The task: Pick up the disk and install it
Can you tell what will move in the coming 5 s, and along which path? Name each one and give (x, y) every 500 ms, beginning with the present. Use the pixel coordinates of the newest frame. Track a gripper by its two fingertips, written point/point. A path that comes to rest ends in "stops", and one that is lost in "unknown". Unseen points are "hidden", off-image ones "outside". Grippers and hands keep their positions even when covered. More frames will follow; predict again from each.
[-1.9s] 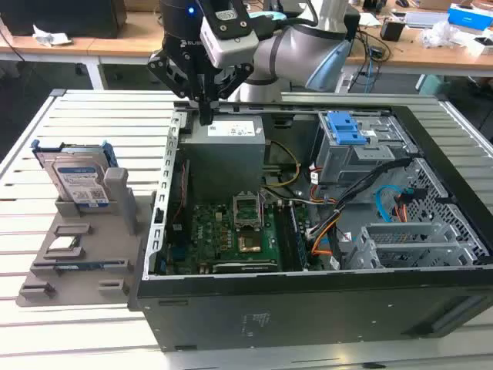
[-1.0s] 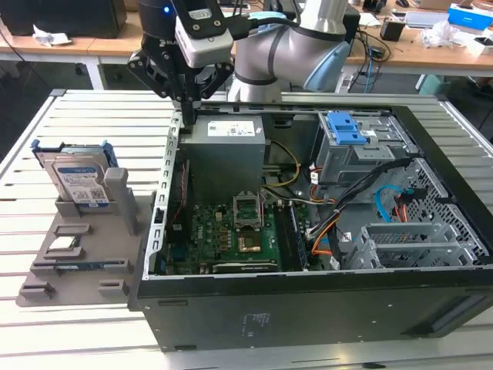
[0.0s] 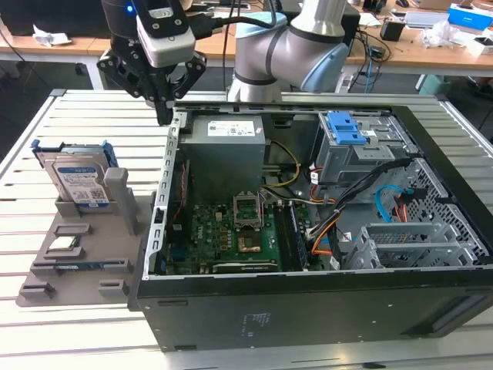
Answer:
gripper: (168, 120)/(168, 120) (163, 120)/(162, 120) (156, 121)/(156, 120) (150, 121)/(149, 121) (135, 121)/(135, 121) (124, 121)/(123, 121) (118, 121)/(117, 121) (110, 121)/(110, 121) (104, 121)/(104, 121) (96, 121)/(95, 121) (88, 121)/(88, 121)

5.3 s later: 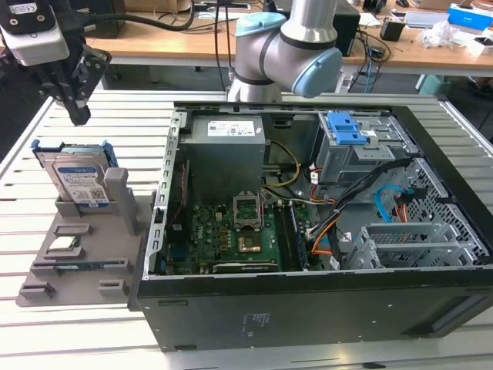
gripper: (84, 121)/(84, 121) (77, 121)/(77, 121) (71, 121)/(71, 121) (64, 121)/(63, 121) (51, 121)/(51, 121) (39, 121)/(39, 121) (32, 121)/(31, 121) stops

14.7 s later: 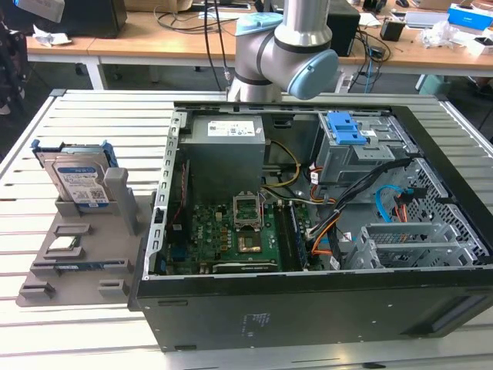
gripper: (22, 121)/(19, 124) (27, 113)/(13, 130) (28, 111)/(11, 132) (31, 108)/(14, 128) (34, 108)/(17, 128) (36, 113)/(20, 132) (39, 119)/(24, 138) (44, 121)/(29, 141) (51, 123)/(36, 143) (54, 126)/(40, 145) (57, 128)/(43, 147)

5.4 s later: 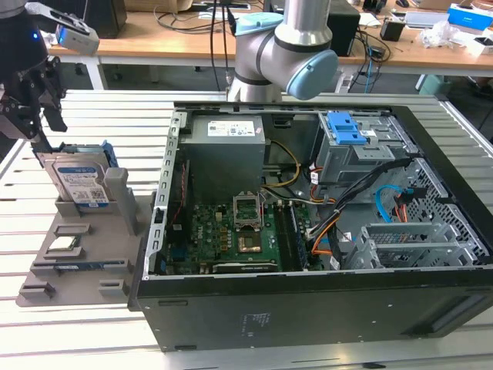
gripper: (60, 132)/(46, 152) (62, 136)/(49, 155) (65, 140)/(52, 159) (68, 144)/(56, 163) (70, 147)/(57, 166) (71, 149)/(58, 168) (71, 151)/(59, 169) (72, 152)/(60, 171) (73, 155)/(61, 173) (79, 158)/(69, 176) (84, 159)/(75, 178)

